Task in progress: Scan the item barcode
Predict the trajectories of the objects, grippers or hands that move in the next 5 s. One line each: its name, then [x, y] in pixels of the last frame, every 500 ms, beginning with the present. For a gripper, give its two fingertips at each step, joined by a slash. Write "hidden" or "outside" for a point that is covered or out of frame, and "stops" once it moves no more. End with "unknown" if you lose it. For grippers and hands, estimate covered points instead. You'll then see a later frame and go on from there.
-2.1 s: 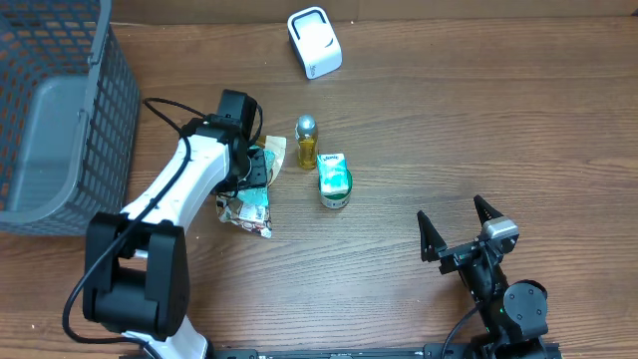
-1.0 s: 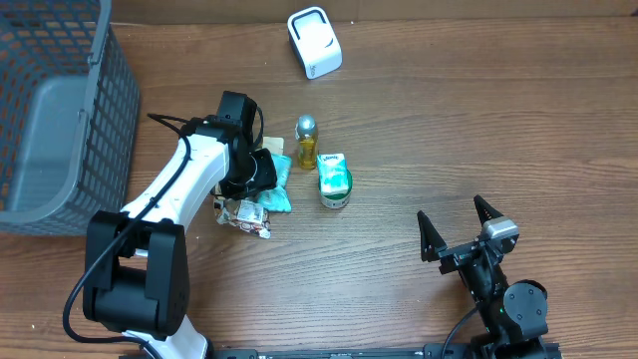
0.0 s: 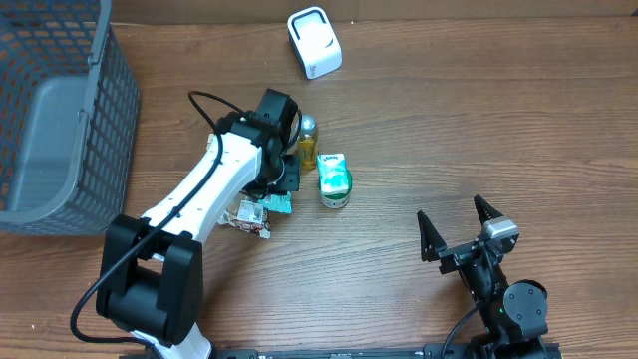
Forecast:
robot's left gripper: [280, 187]/[282, 187] [221, 152]/[231, 150] [166, 159]/[214, 144] stops
robot's right gripper: [424, 213]/[473, 198] [424, 213]/[473, 198] [423, 213]/[473, 198] [424, 213]/[473, 198] [424, 213]/[473, 198] [423, 216]/[471, 203] [448, 211]/[504, 197] [425, 185]/[478, 175] [384, 176]/[416, 172] [374, 176]/[403, 175] [326, 174]/[352, 168]

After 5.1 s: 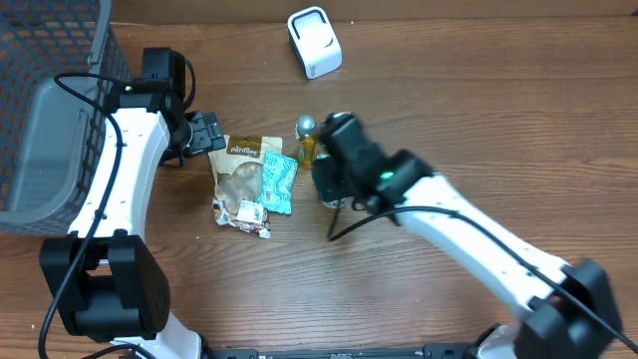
teal and white tissue pack: [332, 174] [332, 174] [331, 172] [331, 172] hidden [418, 145] [419, 168] [415, 175] stops
robot's right gripper: [318, 176]/[344, 169] [313, 182]/[333, 174] [325, 178]/[331, 176] [328, 177]/[328, 177] [347, 151]/[347, 151] [420, 142]/[420, 142] [424, 164]/[424, 164] [421, 172]/[421, 172] [419, 177]/[419, 177] [416, 173]/[428, 179] [405, 149]/[434, 156]

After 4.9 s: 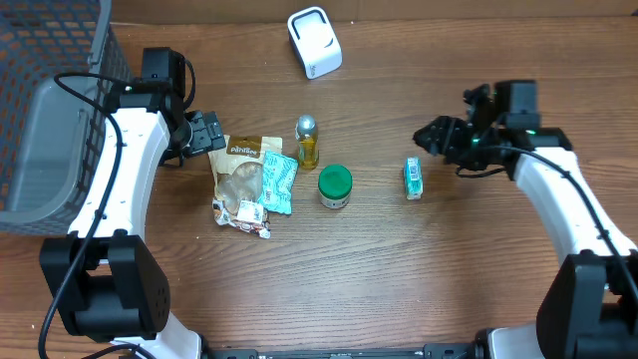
robot's right gripper: [415, 140]/[440, 149] [398, 171]/[434, 172] [402, 184]/[437, 185] [410, 183]/[427, 183] [409, 186]/[429, 187] [404, 154]/[432, 154] [367, 127]/[412, 130] [340, 152]/[387, 155] [322, 164]/[371, 167] [325, 162]/[374, 166] [387, 157]/[437, 166]

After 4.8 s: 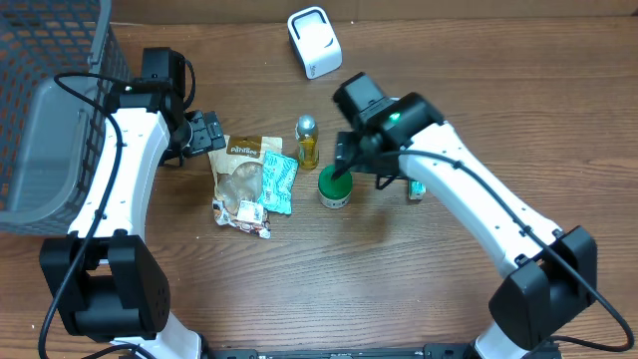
robot's right gripper: [354, 163]/[404, 167] [425, 152]/[463, 165] [360, 150]/[408, 163] [317, 163]/[366, 171] [301, 148]/[350, 148] [287, 128]/[334, 127] [289, 137]/[334, 135] [296, 136]/[326, 135] stops

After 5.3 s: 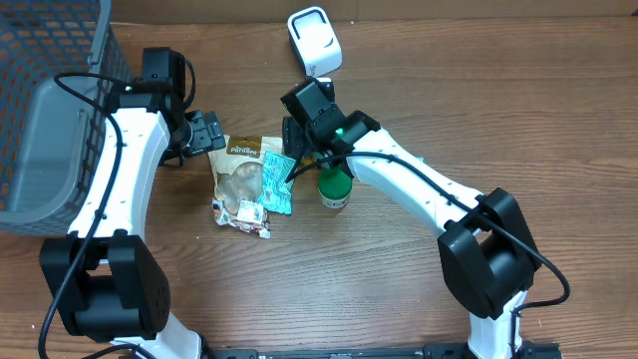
yellow bottle with silver cap: [307, 143] [307, 143] [307, 143] [307, 143] [333, 141] [376, 139] [383, 172] [379, 202] [375, 213] stops
robot's right gripper: [294, 135]/[325, 133] [299, 136]/[322, 134] [296, 132]/[322, 130] [301, 130]/[318, 129] [320, 121]/[336, 121] [390, 102]/[400, 107] [396, 163]/[402, 165] [390, 176]/[392, 177] [386, 191]/[386, 193] stops

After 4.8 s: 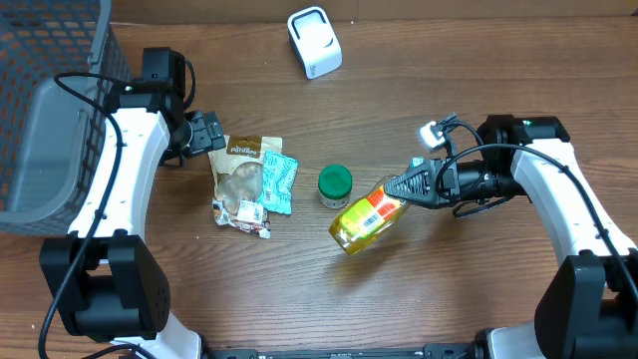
yellow bottle with silver cap: [374, 212] [374, 212] [374, 210] [386, 185] [392, 144] hidden hidden hidden [338, 27] [337, 29] hidden
robot's right gripper: [386, 190]/[386, 191] [386, 190]/[386, 191] [385, 187]/[385, 188] [399, 174]/[408, 175] [388, 101]/[402, 100] [336, 44]/[349, 36] [314, 34]/[323, 24] [314, 16]/[324, 7] [323, 27]/[332, 19] [324, 32]/[333, 24] [336, 32]/[346, 24]

